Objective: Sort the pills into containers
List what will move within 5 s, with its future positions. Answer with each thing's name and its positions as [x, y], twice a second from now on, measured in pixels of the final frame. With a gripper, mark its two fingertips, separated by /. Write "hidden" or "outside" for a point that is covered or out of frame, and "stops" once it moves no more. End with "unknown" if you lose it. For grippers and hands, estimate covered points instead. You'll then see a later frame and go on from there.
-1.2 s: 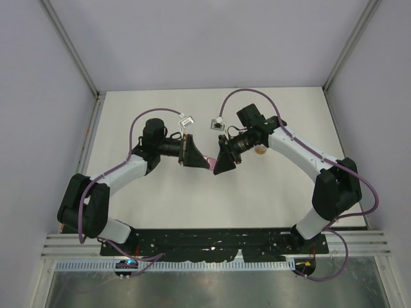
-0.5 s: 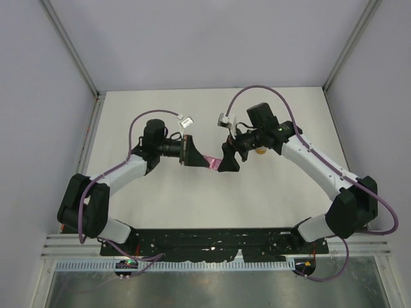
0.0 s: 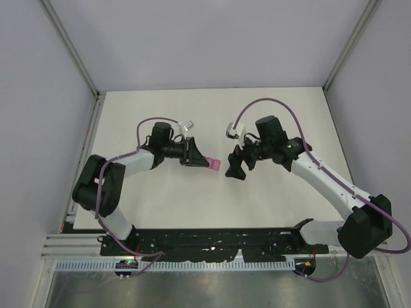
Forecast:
pink three-compartment pill organizer: [210, 163] [216, 158] [225, 169] [225, 174] [225, 176] [224, 176] stops
robot's left gripper: [207, 165]/[209, 164] [215, 158]/[217, 157] [223, 171]/[225, 170] [224, 176]/[227, 175] [222, 178]/[228, 176] [221, 178]/[229, 176] [217, 175]/[228, 176] [212, 171]/[225, 173] [209, 168]/[223, 172] [202, 166]/[218, 171] [196, 149]/[212, 159]
robot's right gripper: [226, 175]/[233, 157] [228, 171]/[237, 152] [231, 169]/[241, 150] [233, 166]/[243, 148] [233, 166]/[243, 148] [233, 167]/[244, 148] [234, 166]/[244, 148] [234, 166]/[245, 147] [236, 164]/[247, 146] [239, 162]/[251, 144] [255, 145]/[275, 133]

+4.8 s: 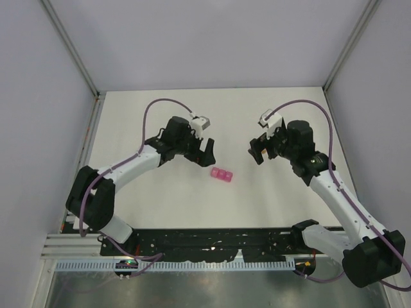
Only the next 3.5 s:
robot's left gripper: [199, 152]/[215, 161] [179, 140]/[197, 152] [162, 136]/[182, 149] [145, 136]/[168, 148] [138, 140]/[161, 148] [137, 139]/[161, 145] [133, 140]/[158, 144] [132, 140]/[157, 145]
robot's right gripper: [249, 150]/[267, 135] [269, 138]/[292, 128] [278, 133]/[302, 127] [281, 129]/[307, 124] [280, 138]/[306, 132] stops

